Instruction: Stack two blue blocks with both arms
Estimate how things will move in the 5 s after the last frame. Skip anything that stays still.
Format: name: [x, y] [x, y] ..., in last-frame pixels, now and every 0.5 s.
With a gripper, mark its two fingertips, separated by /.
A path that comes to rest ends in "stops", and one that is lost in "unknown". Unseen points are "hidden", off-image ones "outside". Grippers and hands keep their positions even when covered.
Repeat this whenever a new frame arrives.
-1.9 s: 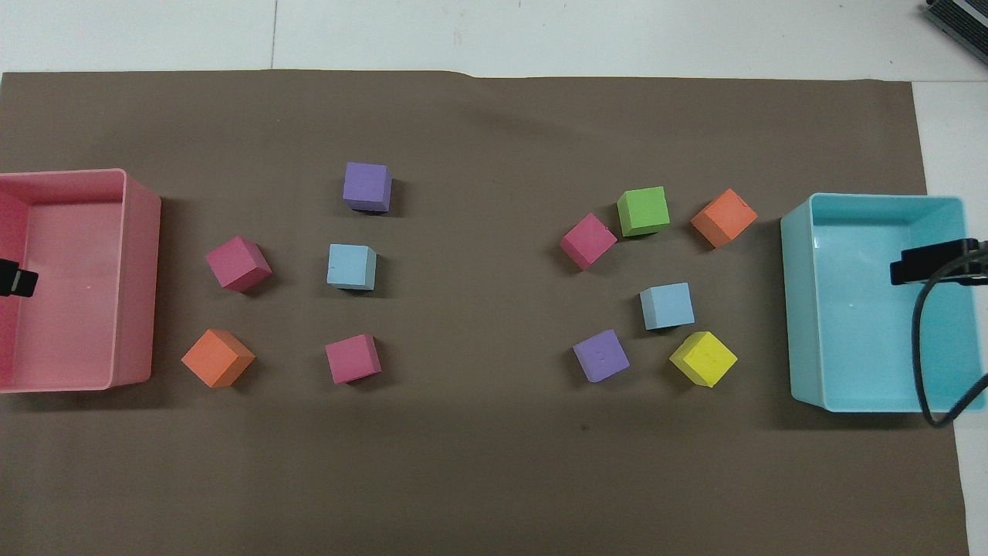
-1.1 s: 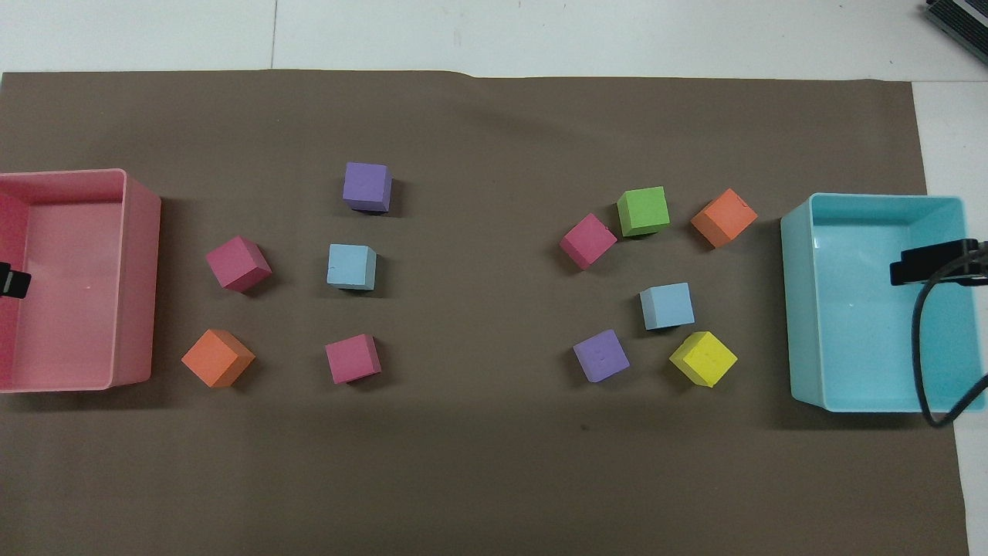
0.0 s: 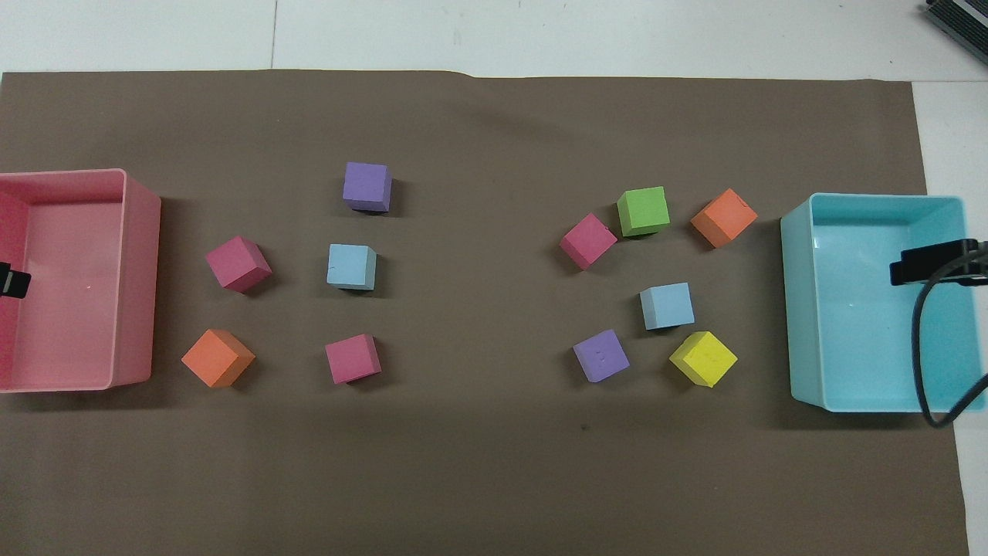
robot's right gripper: outside/[899, 273] outside/[899, 273] outside/[899, 273] outside/[899, 273] [984, 275]/[893, 275] [872, 263]/[791, 263] [762, 258]/[696, 258] [711, 277]/[654, 277] [696, 287]/[641, 287] [693, 302]/[640, 303] [696, 304]/[642, 305]

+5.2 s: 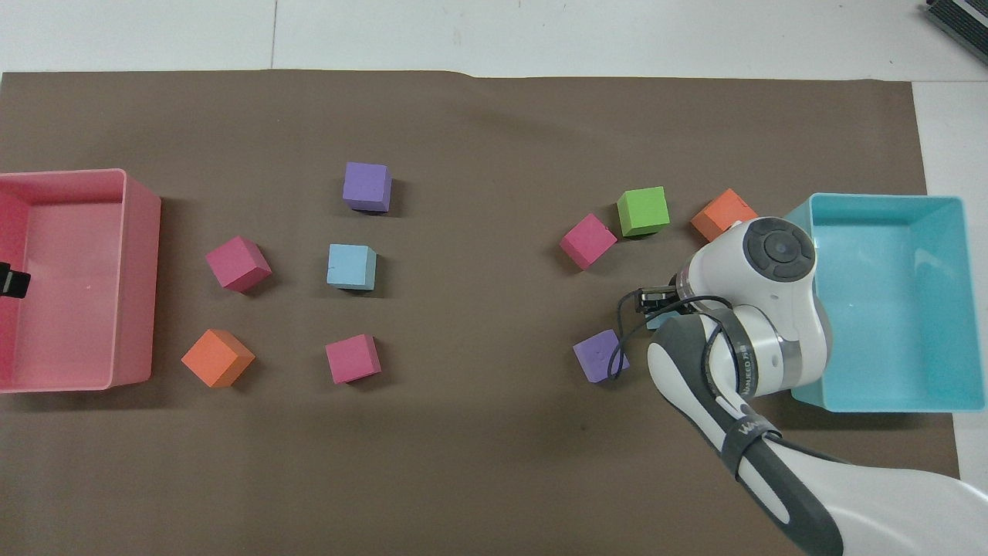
light blue block: [667, 306] [665, 297] [681, 278] [670, 272] [569, 270] [488, 282] hidden hidden hidden hidden hidden
robot's right gripper: [687, 305]/[648, 306] [683, 293]/[650, 294] [703, 272]/[666, 272] [694, 268]/[655, 268] [592, 267]/[554, 265] [511, 281]/[476, 276] [488, 284]/[454, 280] [494, 293]/[461, 292] [494, 293]/[461, 294] [496, 293]/[461, 294] [504, 288]/[450, 290]

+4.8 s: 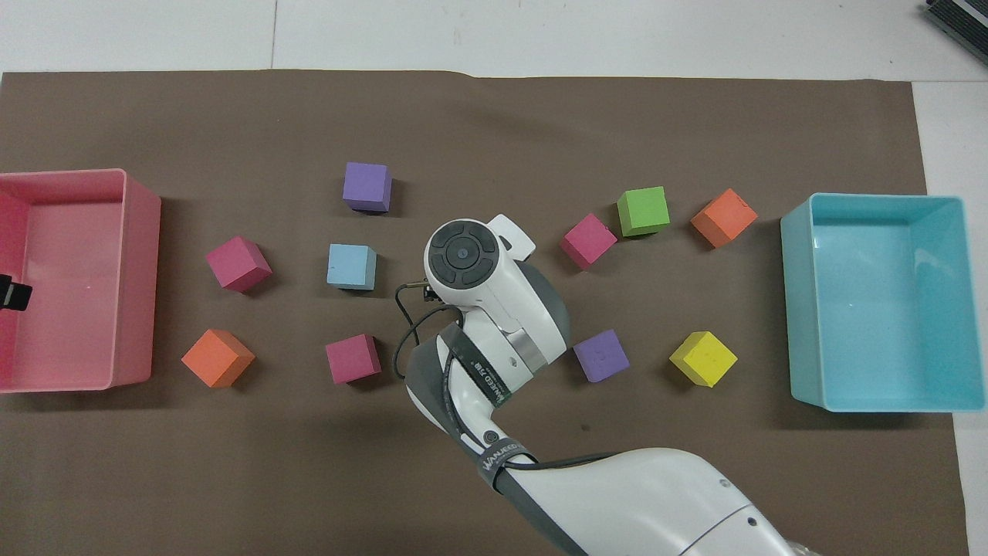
robot's left gripper: [13, 296]/outside [37, 290]/outside [170, 261]/[82, 250] [260, 257]/[184, 248] [335, 240]/[270, 237] [367, 236]/[308, 235] [372, 249]/[316, 249] [373, 255]/[319, 255] stops
robot's right gripper: [504, 293]/[451, 293] [530, 257]/[472, 255] [633, 206]/[568, 201] [710, 197]/[638, 192] [721, 214]/[656, 212] [632, 253]/[582, 245] [571, 276]/[564, 274] [547, 290]/[547, 290] [528, 300]/[527, 300] [527, 305]/[526, 305] [520, 306]/[520, 306]

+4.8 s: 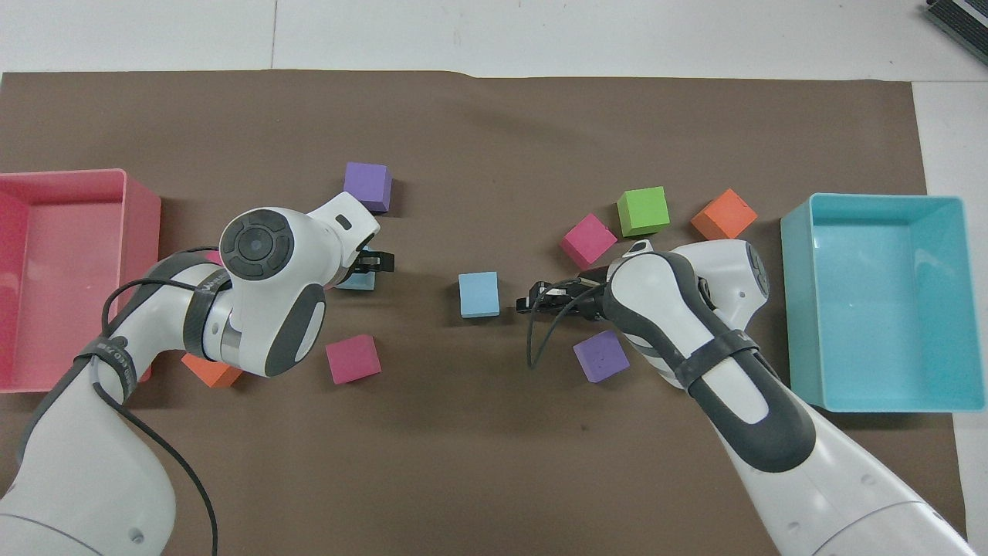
light blue block: [352, 267] [352, 267] [353, 260] [390, 255] [433, 261] [471, 267] hidden hidden hidden hidden hidden
robot's left gripper: [377, 260]/[324, 259] [370, 261]/[335, 260] [369, 252]/[335, 252] [408, 245]/[371, 245] [457, 255]/[419, 259] [482, 262]/[445, 267] [492, 271]/[455, 276] [492, 273]/[456, 278] [491, 276]/[455, 281] stops

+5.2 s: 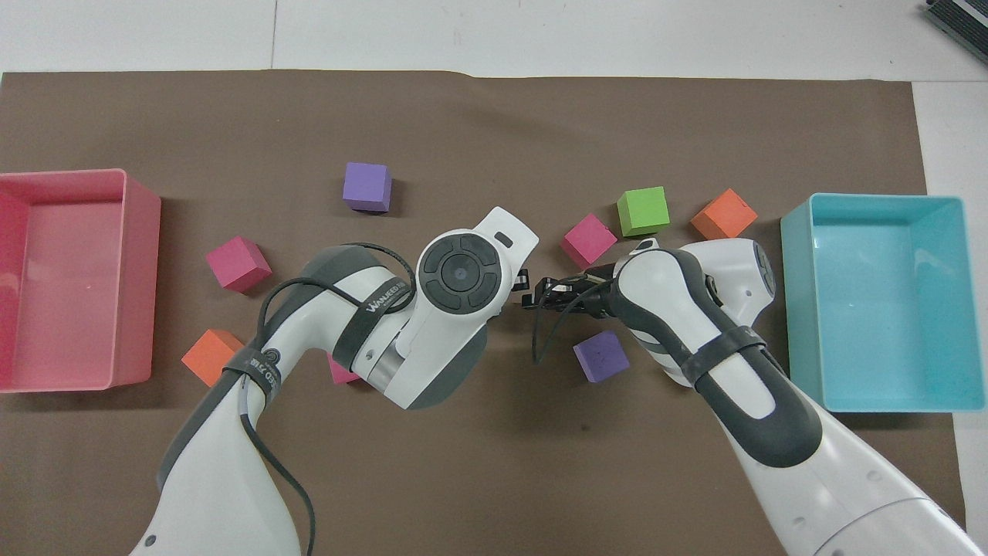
robot's left gripper: [496, 281]/[460, 286] [495, 281]/[460, 285] [495, 281]/[459, 285] [499, 279]/[455, 284] [506, 276]/[448, 284] [485, 270]/[421, 279] [387, 266]/[317, 268] [282, 266]/[208, 260] [178, 280]/[99, 265] [103, 278]/[13, 259] [80, 264]/outside
robot's right gripper: [525, 302]/[525, 302] [525, 302]/[525, 302] [525, 302]/[525, 302] [525, 302]/[524, 302] [525, 302]/[524, 302] [525, 302]/[524, 302] [530, 291]/[530, 291] [557, 281]/[535, 275] [606, 274]/[560, 265] [681, 252]/[627, 254] [774, 232]/[712, 236]

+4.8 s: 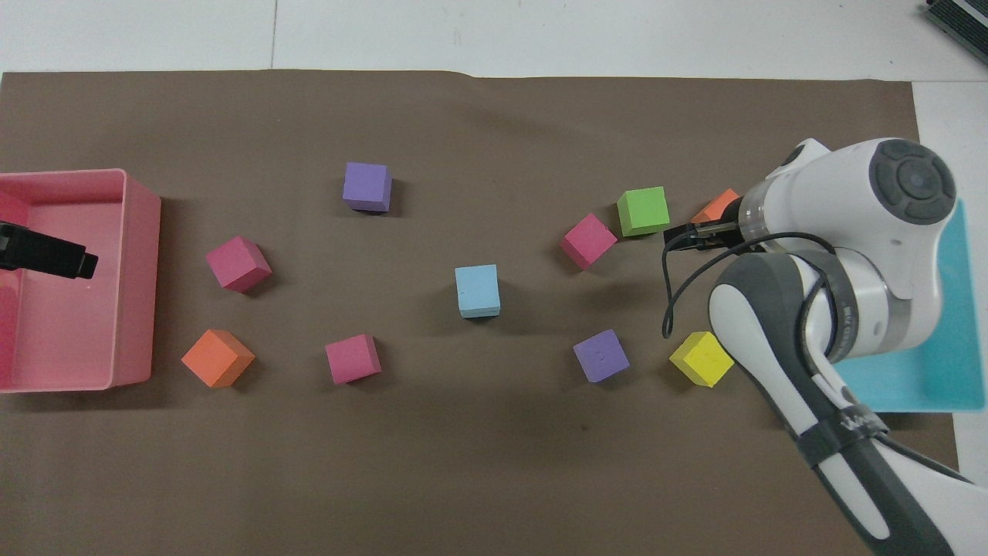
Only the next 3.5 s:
robot's left gripper: [81, 264]/outside [81, 268]/outside [81, 280]/outside [78, 282]/outside [73, 281]/outside [63, 281]/outside stops
robot's right gripper: [735, 236]/[675, 241] [831, 226]/[762, 227] [910, 237]/[832, 236] [986, 238]/[898, 239] [972, 265]/[885, 266] [976, 277]/[888, 279] stops

